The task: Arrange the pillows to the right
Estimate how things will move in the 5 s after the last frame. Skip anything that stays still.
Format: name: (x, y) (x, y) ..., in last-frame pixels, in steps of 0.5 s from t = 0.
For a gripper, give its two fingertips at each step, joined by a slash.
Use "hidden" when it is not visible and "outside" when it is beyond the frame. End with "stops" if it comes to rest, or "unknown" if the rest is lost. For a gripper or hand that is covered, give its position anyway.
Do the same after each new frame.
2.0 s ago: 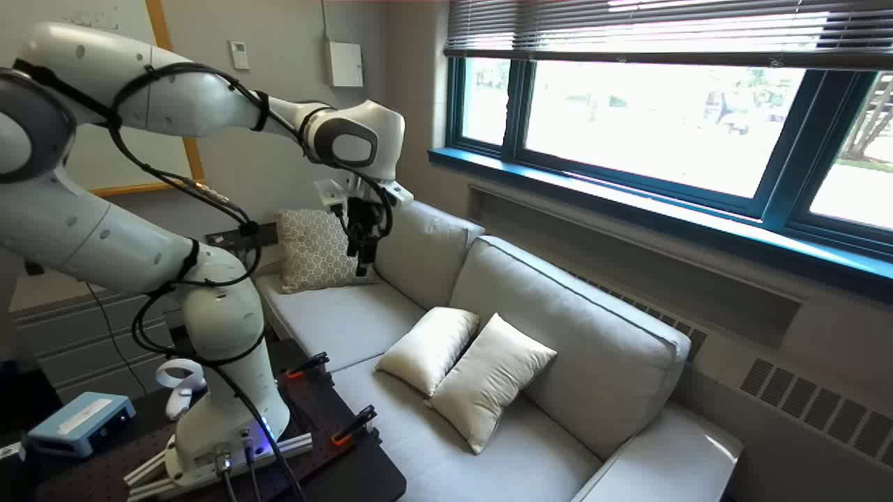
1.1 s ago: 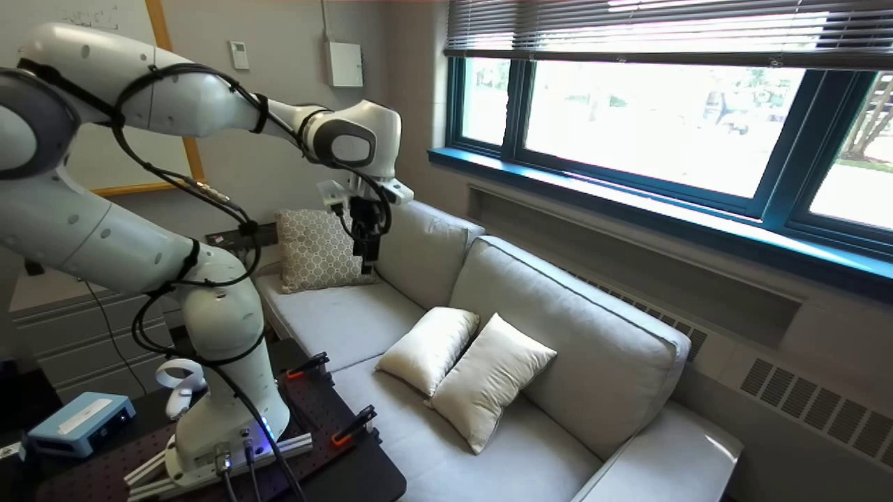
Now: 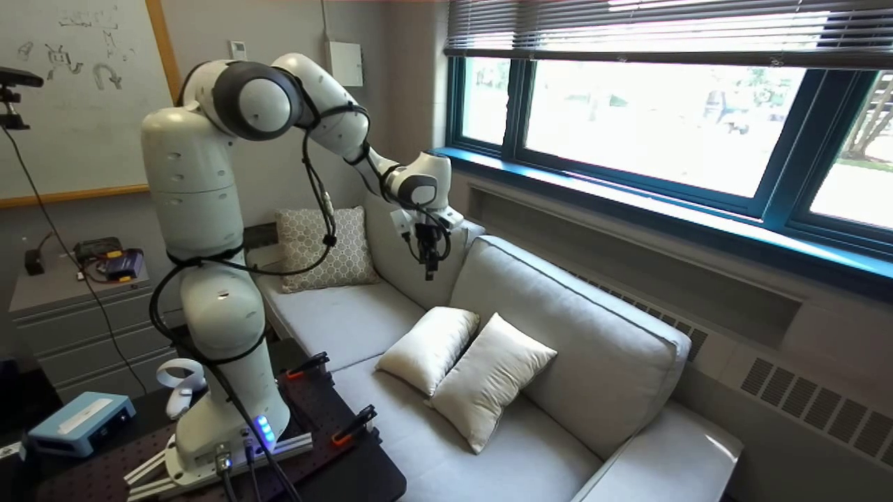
gripper: (430, 279)/(424, 265) (432, 280)/(425, 265) (440, 287)/(434, 271) (467, 294)/(461, 280) (469, 303)/(461, 292) (469, 308)/(461, 298) (477, 319)/(471, 307) (477, 335)/(478, 322) (485, 347)/(486, 338) (494, 348)/(494, 343) (499, 349)/(499, 348)

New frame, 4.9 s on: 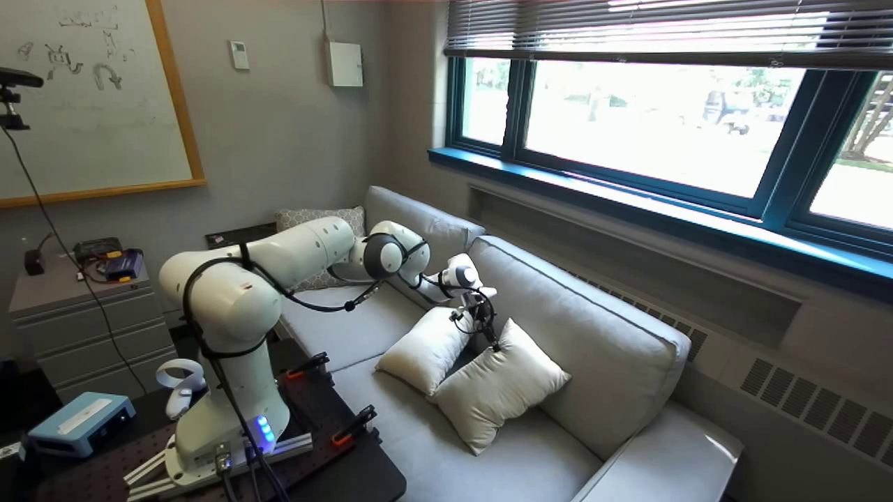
larger cream pillow: (500, 383) (503, 387) (511, 400) stops
gripper: (499, 348)/(499, 347) (504, 353)/(504, 352) (518, 376)/(519, 376) (502, 372)/(506, 368) (493, 353)/(499, 344) (490, 350)/(496, 341) (481, 354)/(487, 345) (477, 368)/(484, 360) (476, 377)/(483, 370) (477, 381)/(483, 375) (480, 381)/(482, 379)

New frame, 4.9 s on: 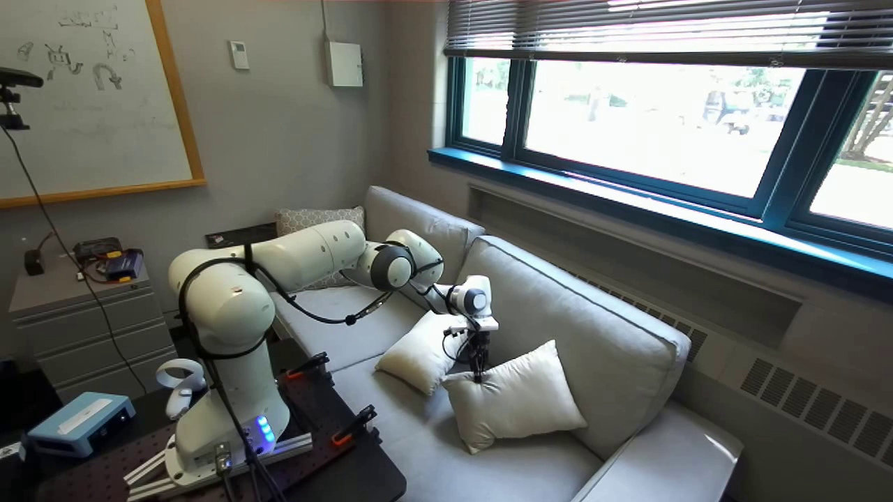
larger cream pillow: (513, 397) (517, 396) (520, 389) (528, 400) (536, 412) (545, 427) (554, 441) (561, 454) (564, 456) stops
gripper: (479, 381)/(482, 378) (489, 377)/(489, 376) (510, 360)/(511, 360) (532, 361)/(533, 361) (540, 401)/(541, 401) (559, 450)/(560, 450) (563, 460)/(564, 459) (562, 469)/(570, 461) (567, 469)/(586, 454) (575, 459)/(597, 445) (580, 405)/(598, 386)

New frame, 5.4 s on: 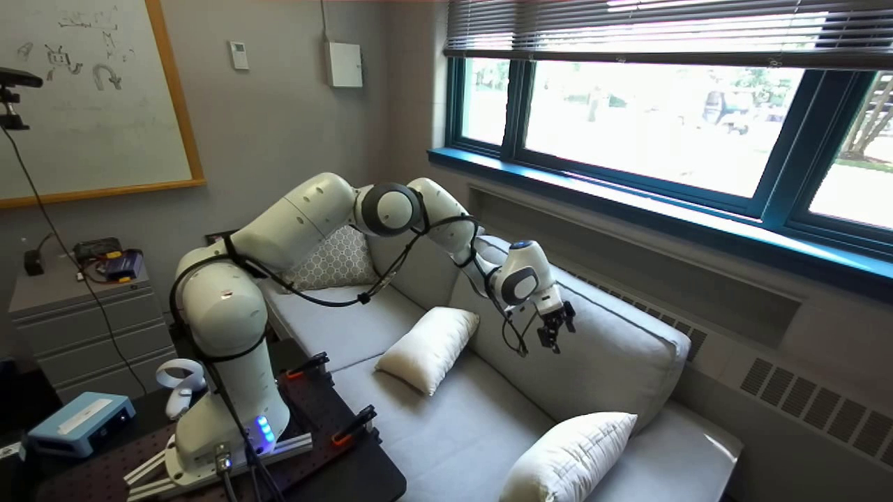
gripper: (560, 353)/(574, 334) (530, 326)/(540, 307) (533, 329)/(543, 310) (532, 333)/(542, 314) (524, 343)/(536, 327) (494, 327)/(512, 319) (473, 313)/(492, 311) (469, 315)/(488, 313) (456, 329)/(476, 333) stops

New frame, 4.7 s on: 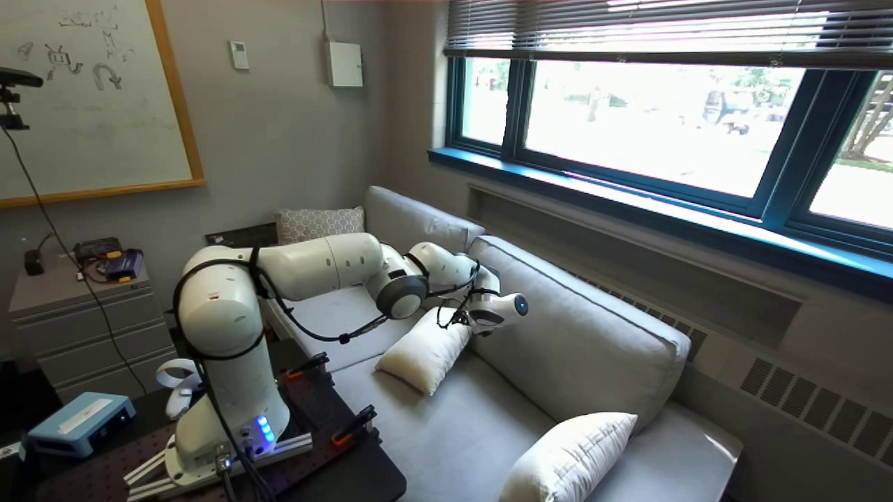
gripper: (453, 324)/(471, 334) (453, 325)/(471, 335) (453, 331)/(470, 345) (449, 352)/(465, 368) (428, 351)/(442, 368) (429, 351)/(443, 369) (416, 348)/(430, 365) (399, 348)/(409, 360) (413, 351)/(415, 353) (420, 346)/(420, 346) (422, 338)/(422, 338)

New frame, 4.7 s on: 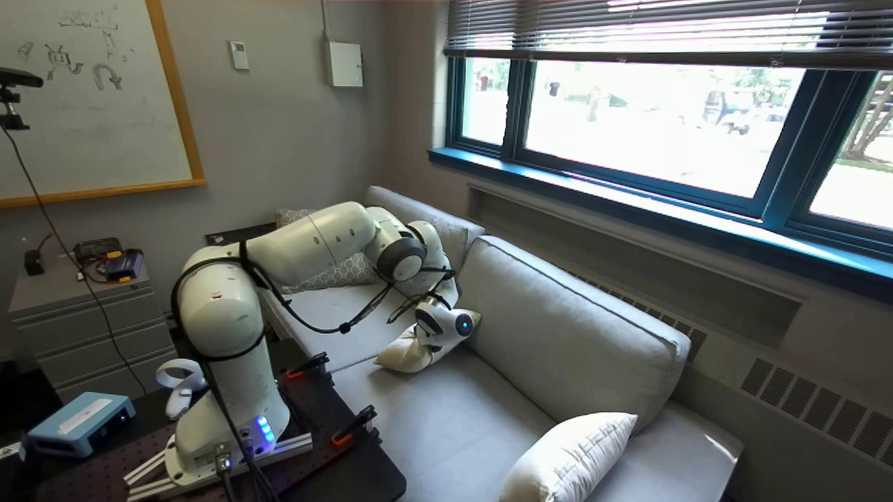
smaller cream pillow: (427, 340) (438, 355) (449, 369) (459, 382) (454, 376) (455, 363) (460, 353) (465, 357) (474, 371) (487, 386) (496, 399)
gripper: (419, 340)/(419, 340) (428, 333)/(428, 333) (443, 338)/(443, 338) (429, 362)/(429, 362) (424, 356)/(424, 356) (426, 349)/(426, 349) (431, 335)/(431, 335) (441, 347)/(441, 347) (453, 364)/(453, 364) (466, 376)/(467, 376) (476, 390)/(476, 390)

